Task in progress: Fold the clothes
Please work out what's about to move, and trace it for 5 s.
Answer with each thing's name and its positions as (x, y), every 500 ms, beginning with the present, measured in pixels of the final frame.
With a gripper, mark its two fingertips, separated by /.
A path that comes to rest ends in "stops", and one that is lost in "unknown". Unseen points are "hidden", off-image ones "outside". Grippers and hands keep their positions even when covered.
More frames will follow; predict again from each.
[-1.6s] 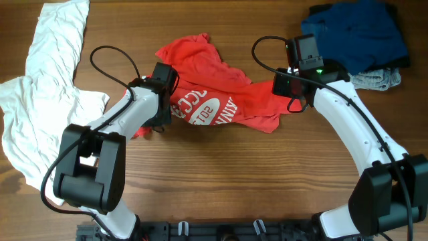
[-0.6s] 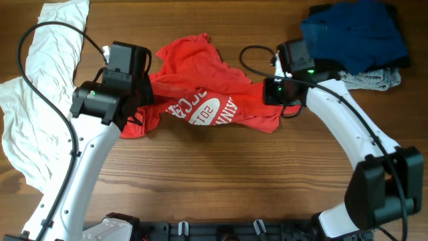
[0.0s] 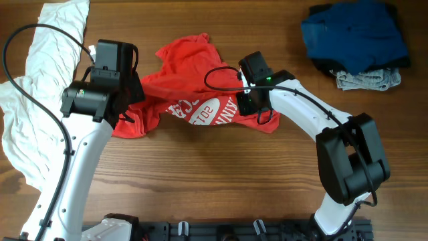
red t-shirt: (199, 92) (194, 90) (183, 90) (173, 91) (177, 92) (177, 92) (177, 92) (177, 92) (177, 92) (188, 83) (200, 89)
robot's left gripper: (121, 88)/(121, 88) (103, 78)/(103, 78) (64, 51)/(64, 51) (97, 55)/(97, 55) (101, 54)/(101, 54) (96, 56)/(97, 56) (96, 59)/(96, 59) (96, 63)/(97, 63) (96, 64)/(96, 64) (83, 53)/(83, 53) (9, 42)/(9, 42)
robot's right gripper: (243, 108)/(250, 107) (268, 83)/(269, 83) (337, 29)/(338, 29) (309, 67)/(321, 67) (262, 103)/(273, 102) (242, 113)/(254, 113) (240, 112)/(253, 116) (241, 113)/(253, 116) (243, 108)/(243, 108) (286, 48)/(287, 48) (365, 8)/(365, 8)

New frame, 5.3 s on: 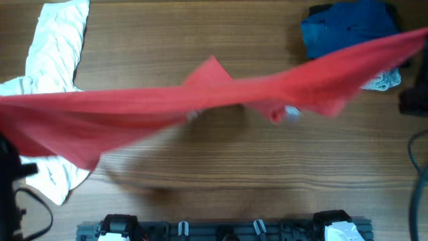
red t-shirt: (204, 100) (211, 81) (228, 56) (228, 50) (214, 66) (214, 81) (215, 92) (214, 92) stops
robot's left gripper: outside outside outside (106, 37)/(106, 37) (108, 89)/(108, 89) (117, 130)/(117, 130) (136, 155)/(137, 155) (126, 154)/(126, 154) (106, 153)/(106, 153) (94, 171)/(116, 147) (96, 130)/(118, 108)
robot's right gripper: outside outside outside (304, 8)/(304, 8) (302, 59)/(303, 59) (309, 123)/(309, 123) (303, 163)/(304, 163) (305, 165)/(305, 165) (319, 156)/(319, 156) (313, 147)/(326, 158) (306, 102)/(316, 109)

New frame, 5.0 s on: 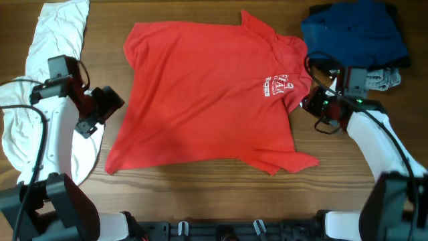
robot's left gripper: (97, 127)/(120, 106) (108, 116)/(132, 98) stops
robot's right gripper: (305, 101)/(314, 108) (295, 99)/(301, 103) (303, 106)/(303, 106) (322, 80)/(334, 85) (297, 117)/(310, 122) (292, 125)/(300, 129) (303, 129)/(304, 129) (308, 110)/(317, 114) (298, 120)/(306, 125) (306, 122)/(306, 122) (310, 98)/(321, 101)

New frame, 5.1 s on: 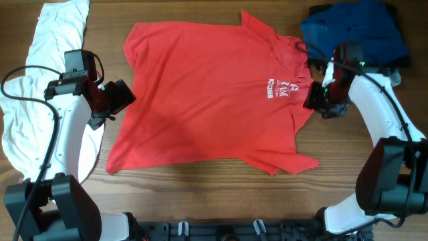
red t-shirt: (213, 94) (213, 94) (216, 94) (223, 94) (228, 94) (228, 94) (228, 94) (228, 94) (228, 94) (224, 94) (220, 94)
robot's left gripper: (106, 117)/(131, 99) (106, 117)/(131, 99) (105, 117)/(130, 99) (105, 117)/(130, 99) (105, 118)/(130, 99) (105, 115)/(132, 97) (128, 64)/(154, 57) (133, 58)/(157, 54) (141, 61)/(156, 59) (122, 58)/(139, 55) (86, 52)/(111, 48)
robot's right gripper: (305, 107)/(318, 111) (295, 117)/(305, 121) (308, 117)/(308, 117) (329, 102)/(329, 102) (317, 94)/(346, 101) (298, 98)/(324, 110) (278, 89)/(304, 98) (278, 89)/(304, 97) (278, 85)/(303, 93) stops

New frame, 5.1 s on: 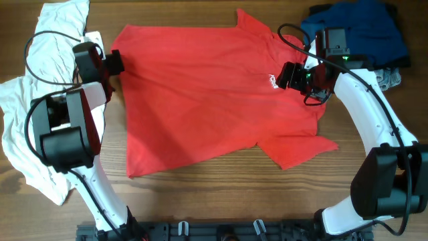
robot's left gripper: (90, 55)/(115, 51) (94, 72)/(129, 60) (115, 171)/(138, 142) (137, 190)/(145, 168) (131, 181)/(135, 162) (128, 152)/(128, 152) (107, 142)/(107, 142) (105, 141)/(105, 141) (106, 142)/(106, 142) (106, 131)/(106, 131) (98, 135)/(98, 135)
robot's right gripper: (278, 82)/(304, 90) (293, 91)/(322, 104) (292, 105)/(319, 125) (291, 106)/(317, 126) (291, 106)/(317, 126) (293, 119)/(318, 137) (286, 158)/(303, 174) (291, 155)/(304, 169) (301, 154)/(309, 162) (304, 162)/(305, 162) (338, 148)/(338, 148)

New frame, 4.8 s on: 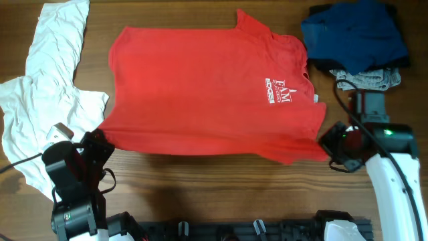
robot's left gripper: (99, 132)/(99, 132) (91, 138)/(91, 138) (95, 128)/(95, 128) (119, 98)/(119, 98) (108, 93)/(108, 93) (104, 88)/(104, 88) (95, 97)/(114, 79) (85, 42)/(116, 30) (107, 47)/(135, 43) (118, 47)/(128, 46) (119, 52)/(119, 52)
robot's right gripper: (329, 149)/(330, 149) (345, 143)/(345, 143) (325, 111)/(325, 112) (307, 99)/(307, 99) (312, 99)/(312, 99) (318, 97)/(318, 97) (306, 92)/(331, 106) (276, 53)/(308, 54) (264, 55)/(296, 54) (264, 54)/(296, 53) (264, 51)/(295, 50)

